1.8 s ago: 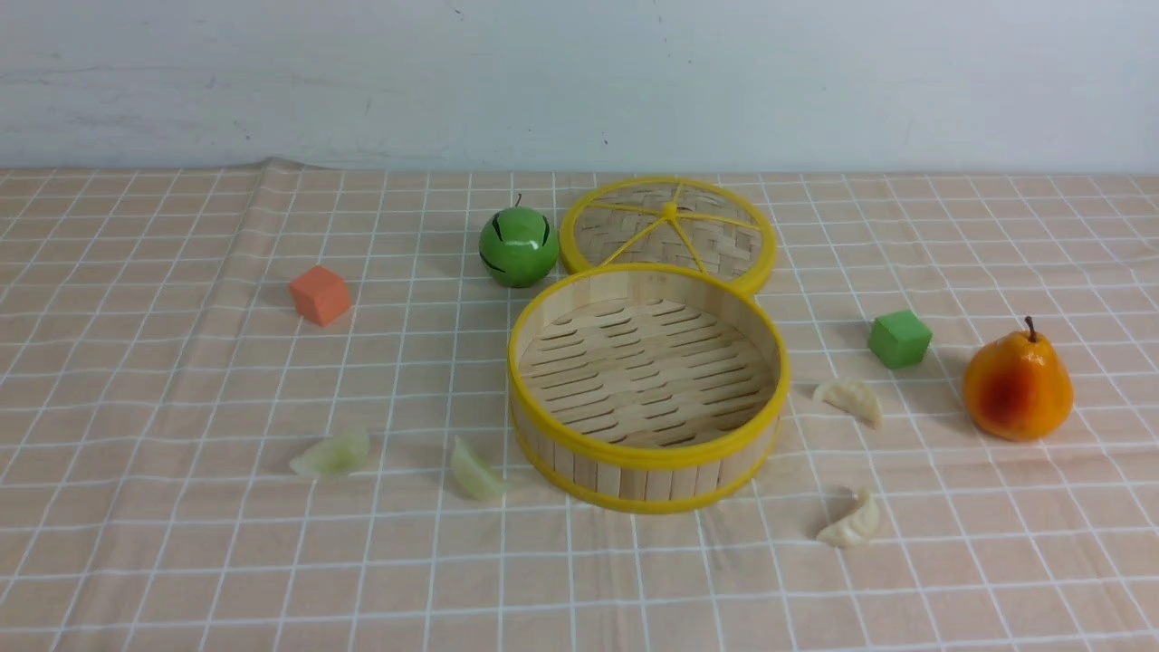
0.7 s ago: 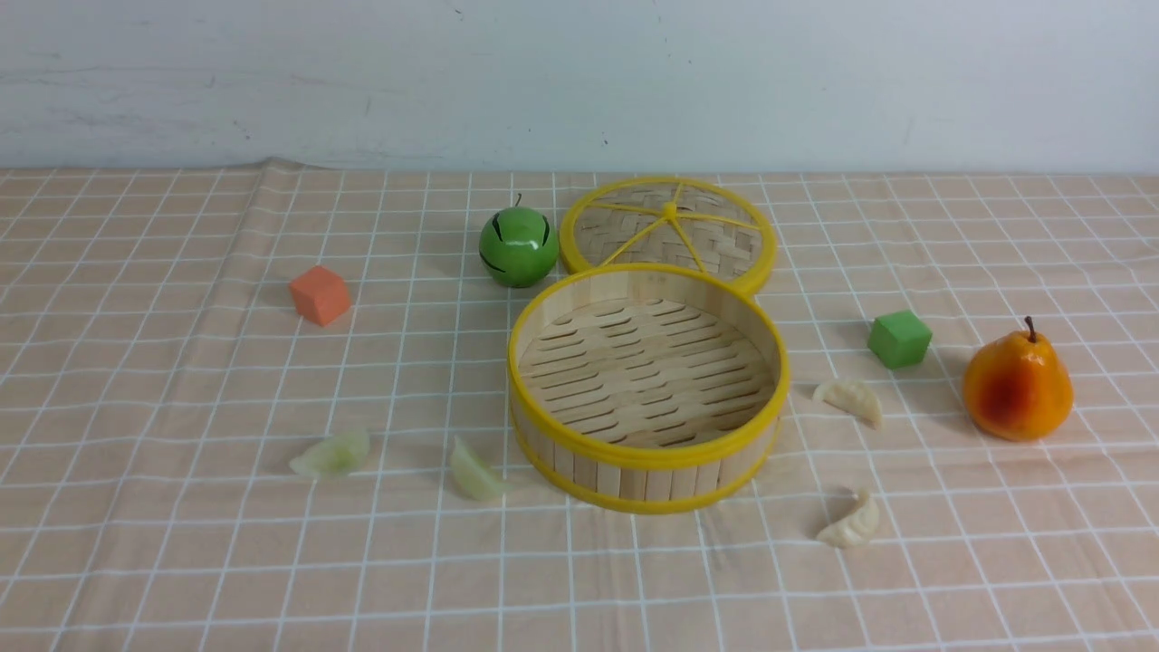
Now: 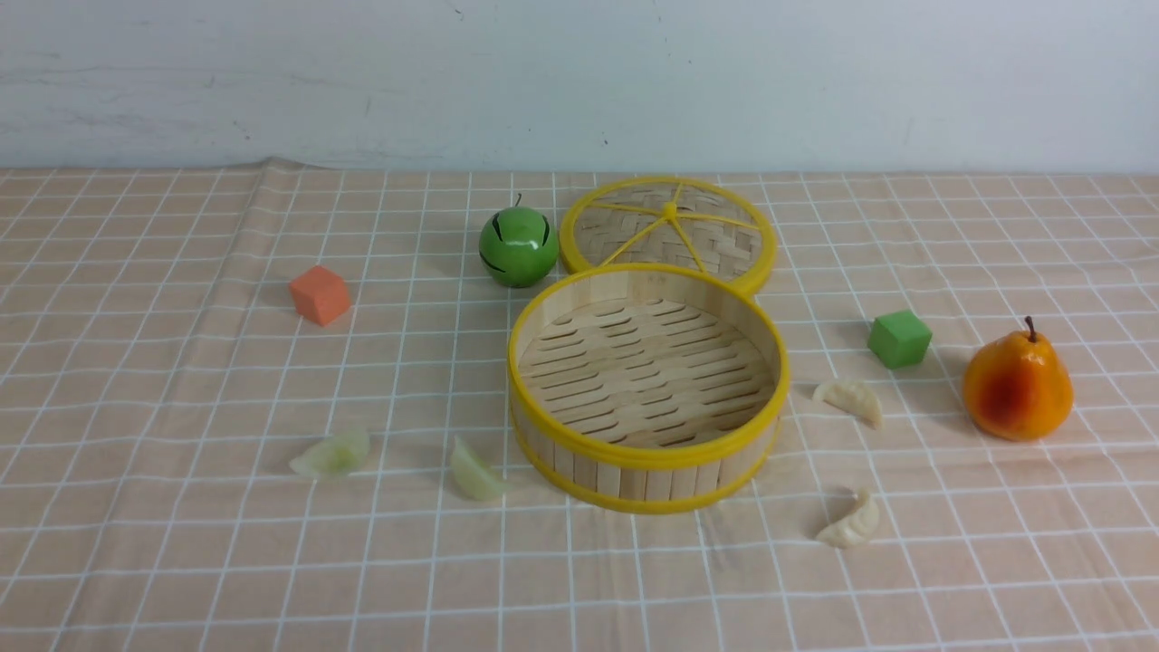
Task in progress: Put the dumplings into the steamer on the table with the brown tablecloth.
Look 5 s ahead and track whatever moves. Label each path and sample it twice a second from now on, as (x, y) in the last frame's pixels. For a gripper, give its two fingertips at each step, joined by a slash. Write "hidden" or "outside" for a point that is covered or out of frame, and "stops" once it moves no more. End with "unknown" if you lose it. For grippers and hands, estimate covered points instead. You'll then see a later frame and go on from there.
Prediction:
pale green dumpling: (474, 473) (474, 473) (474, 473) (474, 473) (474, 473) (474, 473) (474, 473) (500, 371) hidden (578, 337) (579, 337)
robot's left gripper: outside outside (0, 343)/(7, 336) (175, 397)/(186, 398) (421, 378)/(430, 378) (448, 442)/(509, 435) (471, 473)/(502, 469) (489, 357)/(521, 353) (578, 320)/(603, 322) (540, 290)/(594, 299) (323, 383)/(357, 393)
robot's right gripper: outside outside outside outside outside outside outside (1044, 650)/(1050, 648) (1041, 648)/(1049, 645) stops

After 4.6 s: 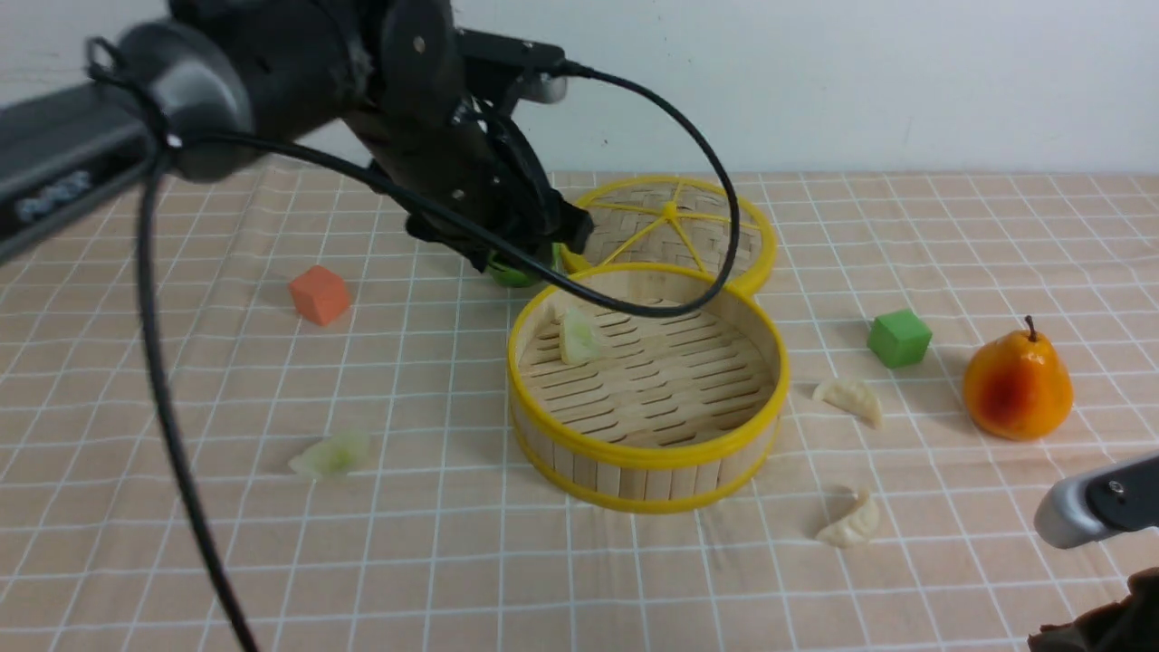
pale green dumpling: (331, 455) hidden hidden hidden hidden hidden (627, 384) stops
white dumpling: (849, 400) (849, 400) (849, 400) (849, 400) (849, 400) (849, 400) (849, 400) (849, 400) (849, 400) (850, 392) (852, 353)
robot's left gripper: (502, 254)/(556, 269) (309, 393)/(347, 402) (310, 448)/(369, 471) (351, 423)/(382, 426) (622, 393)/(652, 396) (601, 405)/(647, 413) (547, 175)/(593, 186) (216, 349)/(216, 349) outside (51, 647)/(51, 647) (52, 638)/(52, 638)
robot's right gripper: outside/(1050, 650) (1033, 650)/(1047, 645) (1024, 650)/(1040, 646) (1018, 646)/(1036, 640) (1010, 639)/(1030, 633) (1004, 640)/(1026, 634) outside/(1024, 646) (968, 644)/(995, 631) (865, 406)/(933, 388) (842, 409)/(871, 399) (862, 389)/(863, 388)

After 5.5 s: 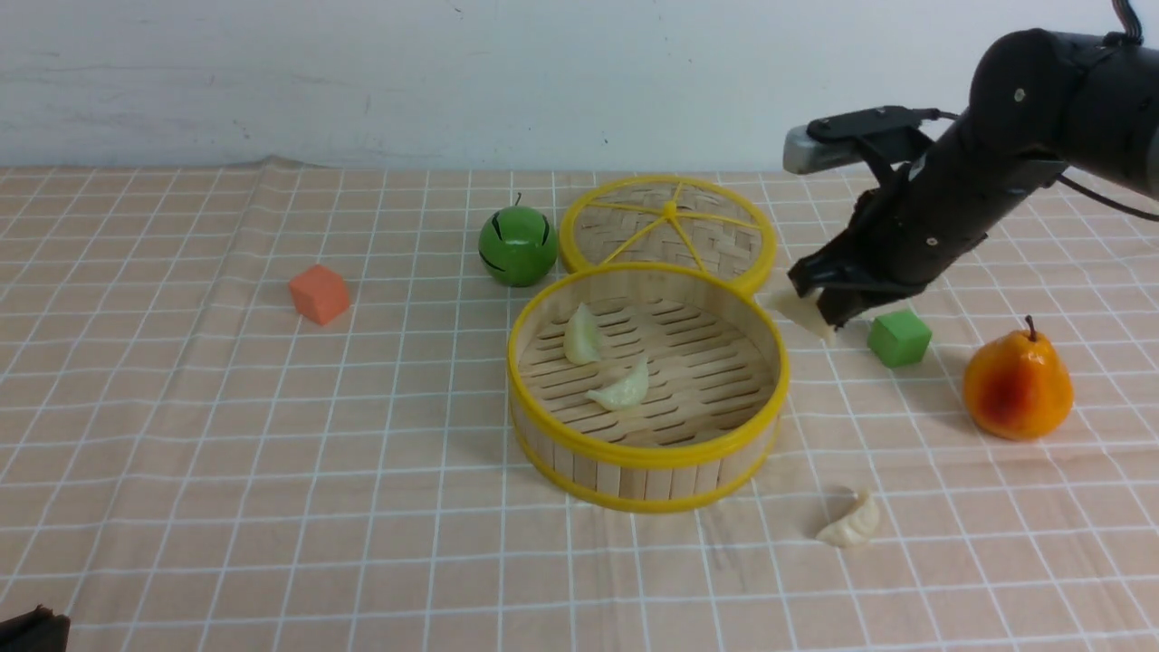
white dumpling: (806, 313) (704, 329) (664, 336) stops
white dumpling: (851, 522) (851, 522) (851, 522) hidden hidden hidden (713, 319) (666, 369) stops
robot's left gripper: (54, 633)/(54, 633) (54, 631)/(55, 631) (55, 630)/(55, 630) (57, 615)/(60, 616) (57, 615)/(61, 617) (57, 613)/(62, 616) (59, 607)/(65, 610) (59, 605)/(66, 608) (64, 582)/(74, 587) stops
robot's right gripper: (829, 313)/(829, 313) (688, 337)/(691, 336) (716, 277)/(771, 258) (821, 529)/(892, 529) (836, 520)/(856, 518) (857, 488)/(877, 483) (728, 357)/(746, 352) (673, 396)/(709, 386) (916, 56)/(961, 31) (1157, 391)/(1157, 391) (1055, 646)/(1056, 645)

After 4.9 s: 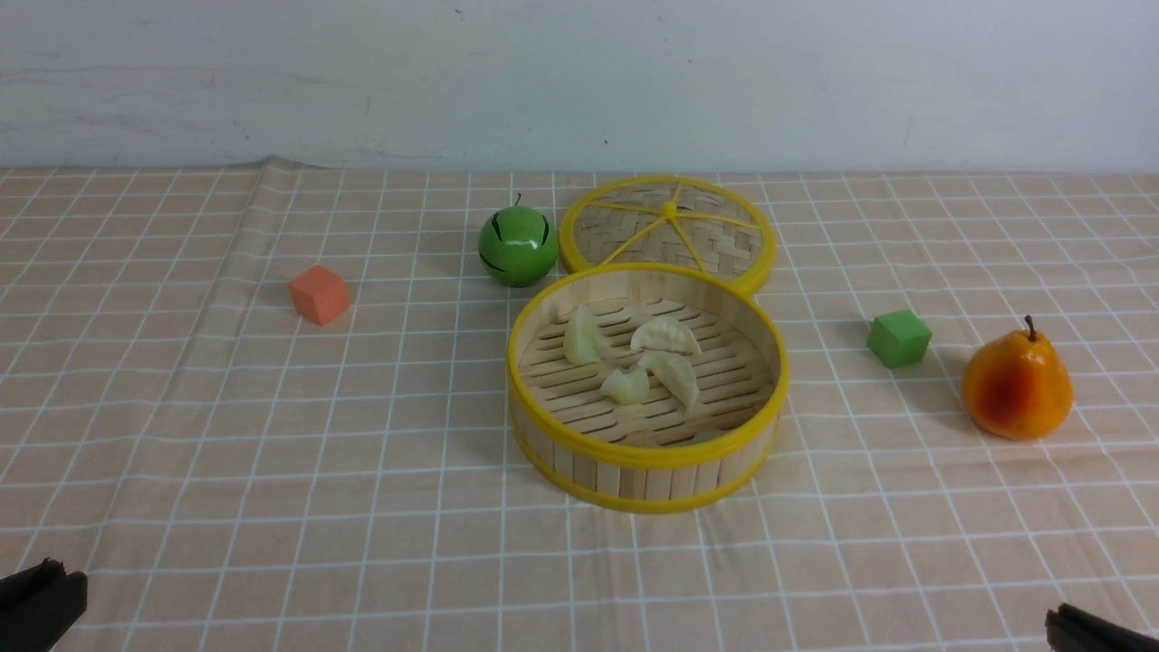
robot's left gripper: (63, 582)/(76, 589) (62, 581)/(78, 590) (61, 581)/(78, 590) (59, 580)/(81, 591) (57, 579)/(82, 592) outside outside stops
robot's right gripper: (1053, 620)/(1054, 619) (1126, 650)/(1128, 650) outside outside stops

